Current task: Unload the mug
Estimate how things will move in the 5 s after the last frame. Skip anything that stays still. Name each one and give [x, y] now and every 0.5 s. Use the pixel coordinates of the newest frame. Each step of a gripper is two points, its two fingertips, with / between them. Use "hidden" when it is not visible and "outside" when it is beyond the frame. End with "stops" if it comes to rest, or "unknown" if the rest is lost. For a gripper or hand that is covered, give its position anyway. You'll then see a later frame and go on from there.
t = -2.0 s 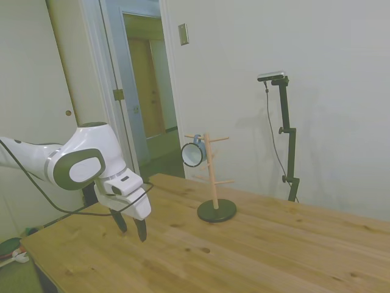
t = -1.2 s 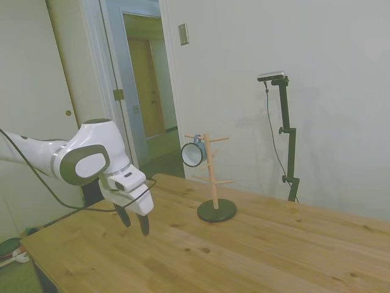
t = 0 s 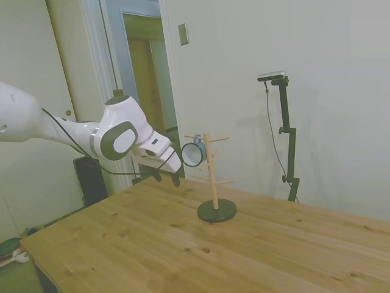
gripper: [178, 184]/[162, 179] [184, 168]/[167, 165] [191, 160]/[175, 158] [191, 158]/[174, 156] [192, 154]/[175, 152] [191, 156]/[175, 154] [199, 154]/[183, 151] [198, 155]/[182, 153] [194, 154]/[183, 152] [190, 153]/[186, 153] [188, 151]/[188, 151]

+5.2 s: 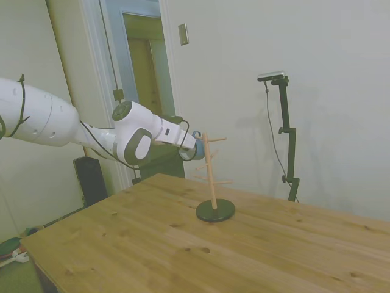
blue enamel mug: [192, 148] [189, 147] [184, 147] [178, 149] [172, 157] [165, 170] [158, 183] [164, 196] [169, 208] [175, 217] [179, 217]
gripper: [187, 149]/[187, 149] [183, 146]/[183, 146] [179, 149]/[179, 149] [173, 148]/[173, 148] [164, 157]/[164, 157] [152, 170]/[152, 170] [152, 184]/[152, 184] [160, 199]/[160, 199] [161, 210]/[161, 210] [171, 218]/[171, 218] [173, 217]/[173, 217]

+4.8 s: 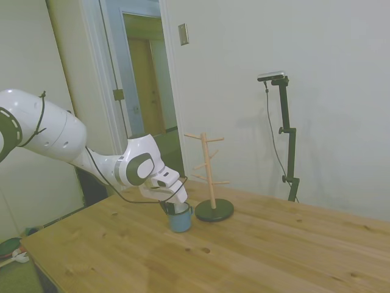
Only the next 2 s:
gripper: [173, 217]/[173, 217] [172, 217]/[172, 217] [174, 217]/[171, 216] [177, 212]/[167, 210] [175, 204]/[158, 201]

